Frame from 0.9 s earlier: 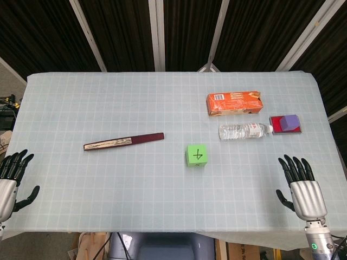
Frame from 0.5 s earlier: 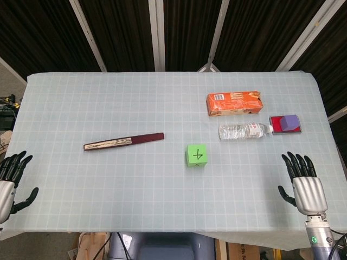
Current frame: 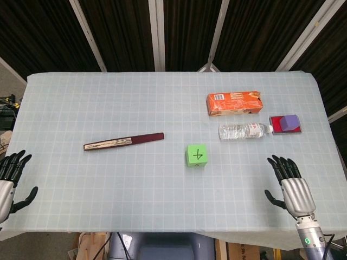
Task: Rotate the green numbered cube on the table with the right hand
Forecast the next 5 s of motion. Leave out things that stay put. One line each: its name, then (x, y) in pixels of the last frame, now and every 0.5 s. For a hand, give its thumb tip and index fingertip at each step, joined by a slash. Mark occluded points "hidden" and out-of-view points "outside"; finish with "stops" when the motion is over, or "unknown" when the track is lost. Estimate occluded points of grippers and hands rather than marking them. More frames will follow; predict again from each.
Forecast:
green numbered cube: (197, 155) (197, 155) (197, 155) (197, 155) (197, 155) (197, 156) (198, 156) (198, 159) (198, 161) (198, 163) (198, 166)
right robot hand: (266, 191)/(268, 159) (242, 176)/(239, 147) (218, 164)/(212, 139) (205, 158)/(197, 137) (207, 157)/(200, 139) (208, 157)/(200, 141) (210, 158)/(203, 143) (213, 162)/(207, 149) (214, 166)/(208, 154) (217, 170)/(210, 158) (218, 175)/(210, 164)

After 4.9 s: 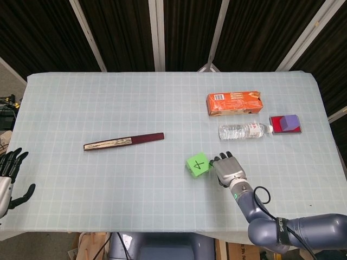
green numbered cube: (198, 165) (198, 167) (197, 170) (194, 173) (189, 173) (183, 170) (179, 165) (176, 161) (176, 161) (177, 159) (178, 158)
right robot hand: (218, 174)/(210, 162) (219, 179)/(210, 169) (217, 187)/(208, 177) (209, 196)/(199, 186) (198, 201)/(188, 191) (185, 198)/(176, 189) (176, 192)/(167, 185) (170, 186)/(160, 181) (166, 183)/(155, 179) (169, 180)/(158, 176) (194, 171)/(182, 164)

